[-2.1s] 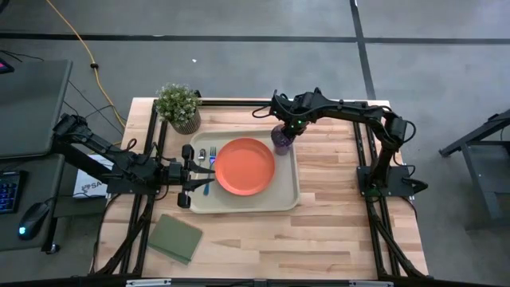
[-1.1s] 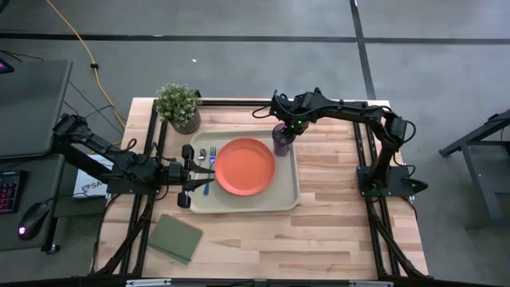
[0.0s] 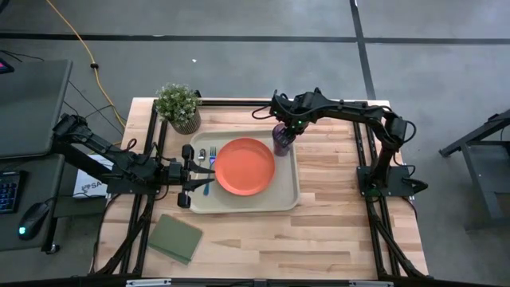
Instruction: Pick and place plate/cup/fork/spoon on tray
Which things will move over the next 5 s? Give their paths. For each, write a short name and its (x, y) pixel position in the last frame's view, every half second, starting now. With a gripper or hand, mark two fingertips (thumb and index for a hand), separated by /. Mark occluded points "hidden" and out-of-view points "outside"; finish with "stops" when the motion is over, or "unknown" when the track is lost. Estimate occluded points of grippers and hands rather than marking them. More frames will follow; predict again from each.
robot's left gripper: (215, 173)/(214, 178) (215, 173)/(214, 178) (215, 173)/(214, 178) (215, 173)/(214, 178) (215, 173)/(214, 178) (215, 155)/(216, 161) (216, 142)/(217, 147) (206, 148)/(207, 152) (203, 152)/(203, 157) (204, 163)/(204, 167) (203, 157)/(203, 157)
robot's right gripper: (288, 137)/(294, 132) (289, 133)/(295, 128) (295, 131)/(300, 125) (316, 145)/(321, 139) (312, 157)/(312, 148) (314, 160)/(315, 152) stops

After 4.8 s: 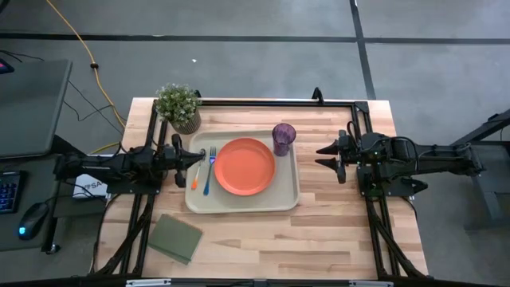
robot's right gripper: (315, 160)/(316, 152) (322, 159)/(322, 157) (324, 157)/(324, 157) (317, 164)/(317, 164) (319, 166)/(319, 166) (320, 171)/(320, 171) stops

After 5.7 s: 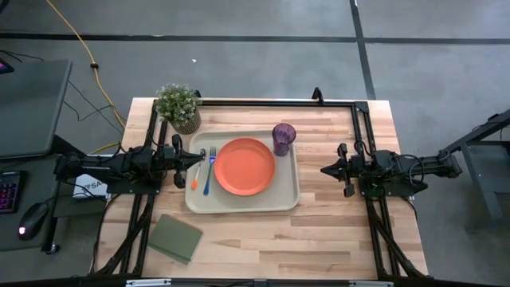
human hand: outside outside outside outside outside outside outside (0, 242)/(3, 235) (3, 229)/(19, 213) (6, 225)/(26, 207) (10, 224)/(29, 207)

